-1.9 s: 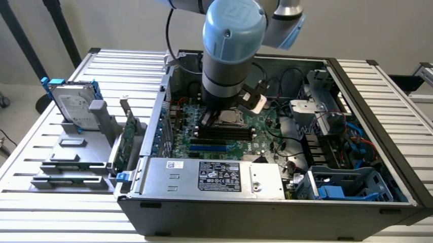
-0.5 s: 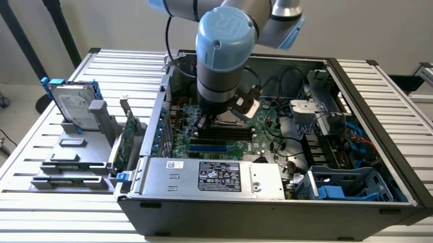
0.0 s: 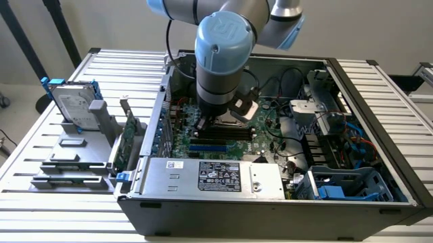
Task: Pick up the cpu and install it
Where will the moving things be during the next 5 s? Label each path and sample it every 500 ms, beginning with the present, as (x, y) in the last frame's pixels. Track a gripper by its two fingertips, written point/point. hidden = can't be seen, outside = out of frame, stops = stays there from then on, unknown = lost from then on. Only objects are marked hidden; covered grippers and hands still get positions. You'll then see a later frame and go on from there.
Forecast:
gripper: (212, 124)/(212, 124) (212, 124)/(212, 124) (212, 123)/(212, 123) (211, 124)/(212, 124) (212, 125)/(212, 125) (212, 125)/(212, 125) (211, 127)/(211, 126) (211, 126)/(211, 126) (211, 123)/(211, 123) (211, 119)/(211, 119) (210, 115)/(210, 114)

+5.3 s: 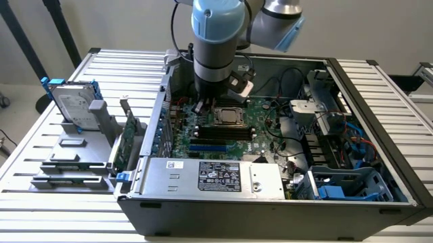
gripper: (210, 113)/(210, 113) (209, 111)/(209, 111) (209, 109)/(209, 109) (209, 106)/(209, 106) (208, 104)/(209, 104) (210, 104)/(210, 104) (211, 104)/(211, 104) (211, 104)/(211, 104) (211, 106)/(211, 106) stops

